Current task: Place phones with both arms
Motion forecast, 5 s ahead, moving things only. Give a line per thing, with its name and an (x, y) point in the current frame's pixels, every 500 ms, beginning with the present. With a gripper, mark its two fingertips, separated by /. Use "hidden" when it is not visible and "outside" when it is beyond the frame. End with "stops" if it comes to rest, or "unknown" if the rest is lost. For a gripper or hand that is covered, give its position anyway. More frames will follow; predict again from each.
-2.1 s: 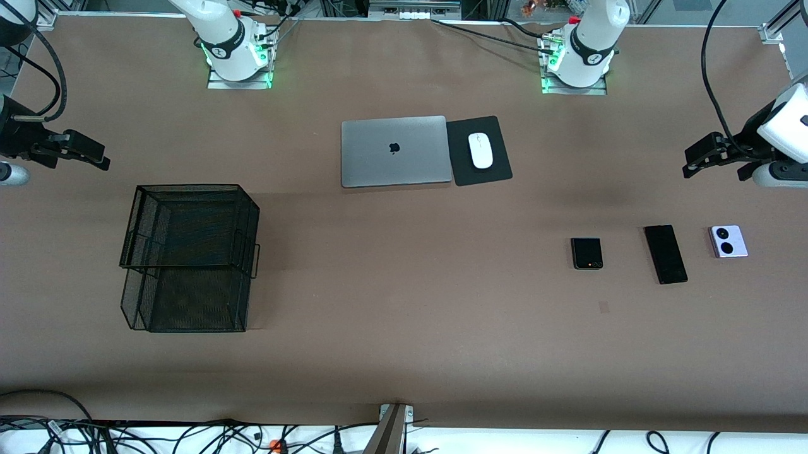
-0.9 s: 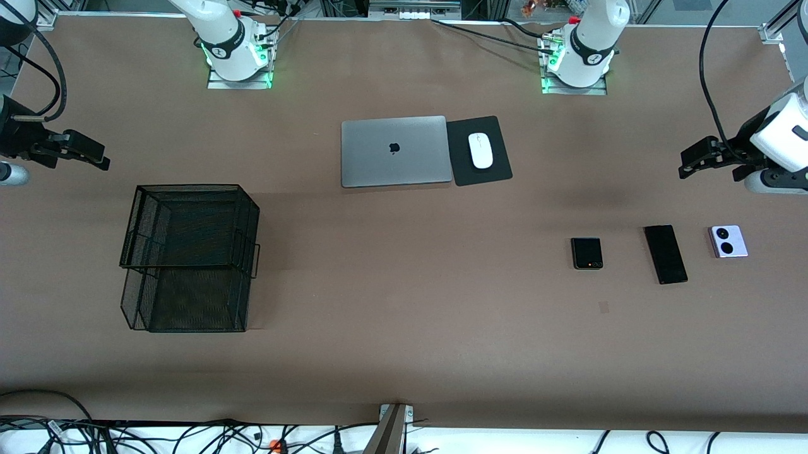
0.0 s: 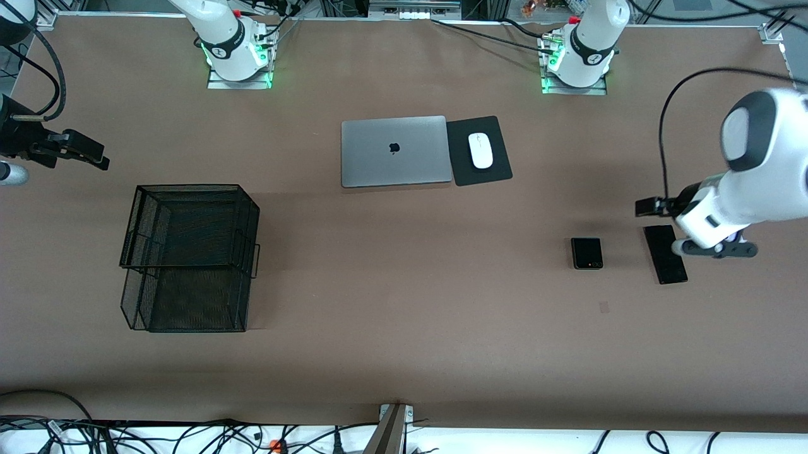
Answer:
small black folded phone: (587, 253) (587, 253) (587, 253) (587, 253) (587, 253) (583, 252) (581, 253) (529, 252) hidden (395, 235) (391, 237)
robot's left gripper: (638, 212)/(680, 213) (607, 243)/(644, 245) (581, 250)/(614, 253) (571, 250)/(603, 254) (567, 249)/(598, 253) (568, 248)/(594, 252) (566, 246)/(596, 252) (492, 239)/(523, 245) (407, 223)/(436, 229) (379, 231)/(404, 237) (374, 232)/(405, 239)

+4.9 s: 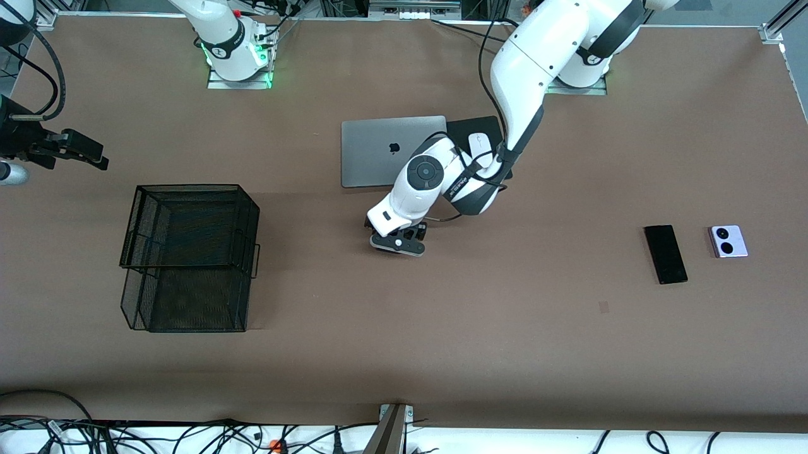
small black folded phone: (391, 237) (391, 237) (391, 237) (391, 237) (391, 237) (391, 237) (391, 237) (391, 237) (391, 237) (391, 237) (364, 227)
robot's left gripper: (374, 230)/(405, 237) (388, 222)/(422, 229) (467, 204)/(511, 206) (577, 176)/(629, 174) (642, 181)/(697, 184) (681, 196)/(733, 198) (670, 212)/(724, 216) (674, 164)/(728, 167) (676, 190)/(731, 194) stops
robot's right gripper: (56, 165)/(104, 166) (59, 168)/(107, 168) (139, 192)/(185, 193) (297, 198)/(337, 205) (371, 202)/(407, 213) (378, 218)/(411, 229) (376, 224)/(408, 234) (376, 228)/(407, 236) (376, 231)/(406, 237) (379, 233)/(405, 238) (364, 221)/(394, 227)

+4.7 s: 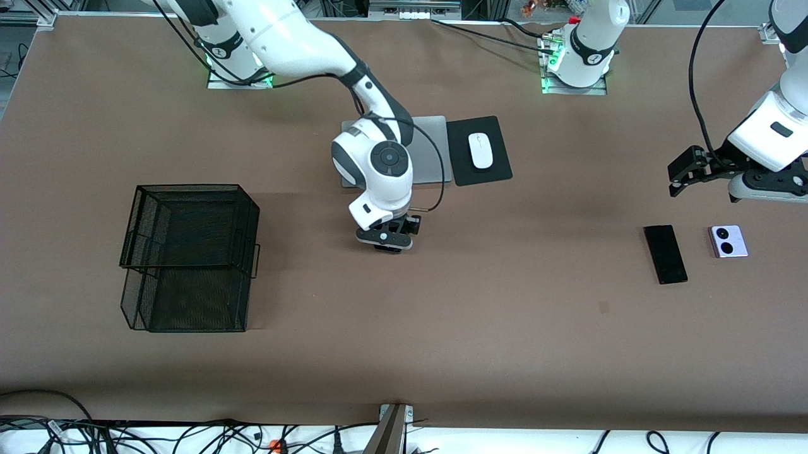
small black folded phone: (390, 237) (342, 219) (244, 217) (153, 220) stops
robot's left gripper: (673, 192)/(728, 197) (671, 188)/(726, 193) (671, 188)/(726, 192) (671, 187)/(726, 192) (671, 187)/(726, 192) (671, 187)/(725, 192) (670, 187)/(725, 191) (670, 186)/(725, 191) (670, 186)/(724, 191) (674, 188)/(724, 189) (685, 239)/(726, 236)
robot's right gripper: (377, 231)/(403, 236) (341, 208)/(374, 213) (233, 215)/(269, 217) (127, 216)/(162, 212) (136, 217)/(167, 214) (143, 219)/(174, 217) (128, 221)/(167, 219) (94, 207)/(135, 205) (71, 198)/(115, 195) stops

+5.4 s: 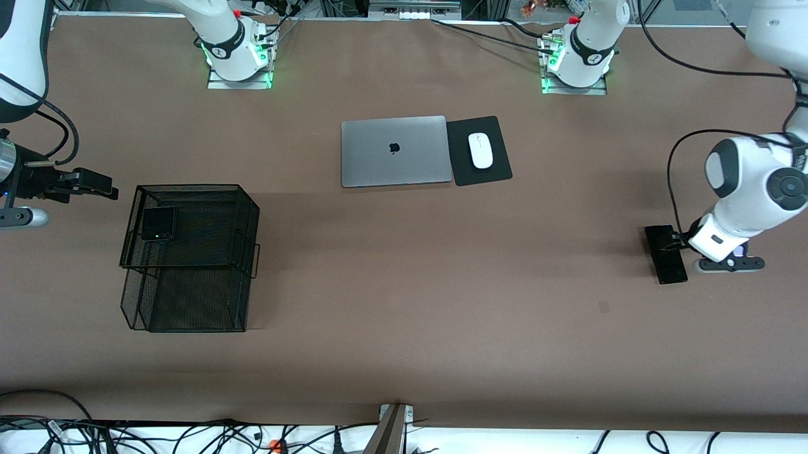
long black smartphone: (665, 253) (665, 253) (665, 254) (670, 249) (614, 239) (518, 231) (427, 224) (411, 228) stops
robot's left gripper: (663, 250)/(700, 249) (650, 254)/(682, 252) (650, 256)/(677, 256) (653, 248)/(683, 250) (620, 240)/(652, 248) (490, 220)/(519, 229) (410, 220)/(437, 223) (393, 225)/(419, 226) (393, 231)/(425, 230) (477, 230)/(516, 229) (616, 245)/(659, 242)
robot's right gripper: (70, 198)/(115, 195) (70, 198)/(115, 195) (72, 198)/(117, 195) (74, 199)/(118, 196) (75, 199)/(120, 196) (75, 202)/(119, 199) (78, 204)/(122, 200) (86, 206)/(130, 204) (118, 214)/(162, 214) (157, 224)/(200, 225) (261, 223)/(301, 229)

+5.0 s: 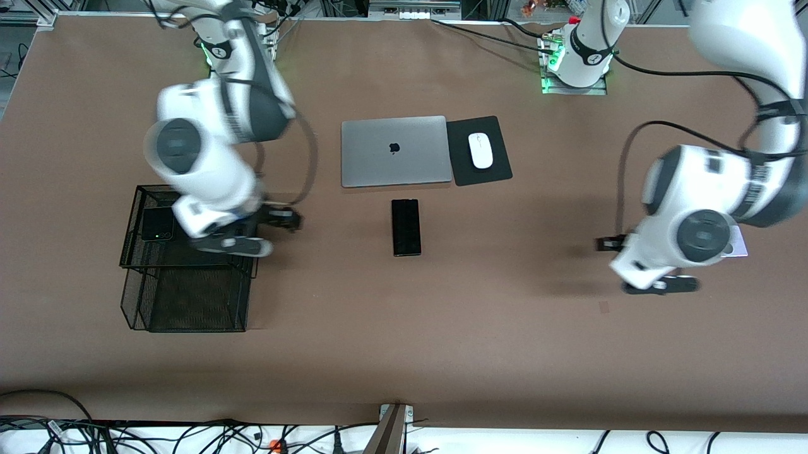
long black smartphone: (405, 227) (405, 227) (405, 227) (405, 227) (405, 227) (405, 227) (405, 227) (405, 227) (403, 228) (365, 223) (283, 208)
lavender folded phone: (728, 241) (728, 241) (728, 241) (728, 241) (728, 241) (729, 241) (732, 246) (757, 242) (744, 241) (678, 242) (568, 241)
robot's left gripper: (608, 244)/(651, 241) (667, 256)/(710, 256) (723, 244)/(763, 246) (721, 240)/(758, 242) (714, 241)/(749, 243) (712, 241)/(742, 242) (715, 245)/(745, 246) (741, 238)/(775, 242) (727, 230)/(764, 240) (667, 230)/(706, 245) (552, 235)/(584, 247)
robot's right gripper: (252, 224)/(292, 229) (358, 212)/(394, 220) (387, 217)/(421, 222) (390, 220)/(423, 221) (392, 220)/(424, 220) (392, 221)/(423, 221) (392, 221)/(423, 222) (393, 223)/(420, 224) (393, 223)/(420, 224) (363, 214)/(394, 217) (260, 198)/(295, 200)

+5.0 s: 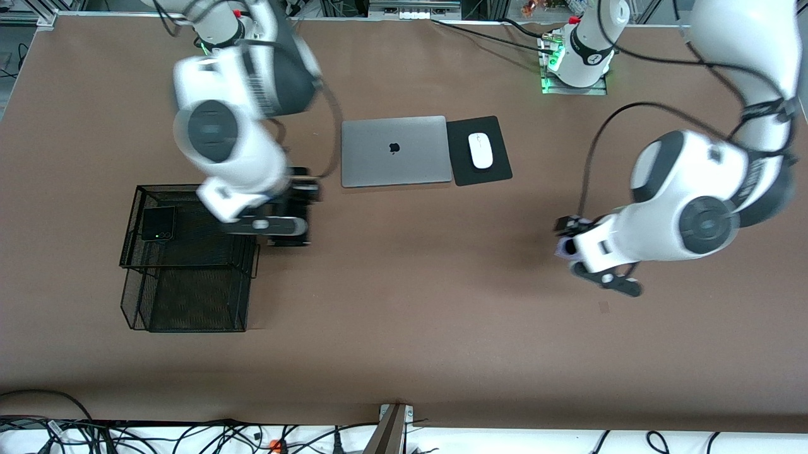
long black smartphone: (289, 208) (203, 203) (193, 212) (202, 221) stops
lavender folded phone: (576, 241) (473, 246) (403, 240) (395, 245) stops
robot's left gripper: (559, 233)/(591, 245) (460, 240)/(490, 248) (388, 234)/(417, 242) (379, 238)/(407, 243) (380, 244)/(408, 248) (387, 251)/(422, 254) (464, 245)/(505, 245) (569, 221)/(616, 228) (658, 191)/(711, 200) (693, 201)/(748, 205) (711, 184)/(766, 186)
robot's right gripper: (268, 199)/(304, 200) (183, 195)/(218, 195) (177, 205)/(208, 204) (189, 215)/(219, 215) (181, 220)/(219, 219) (157, 210)/(199, 209) (177, 215)/(219, 214) (295, 219)/(334, 224) (376, 219)/(411, 224) (378, 236)/(412, 237) (378, 245)/(411, 246)

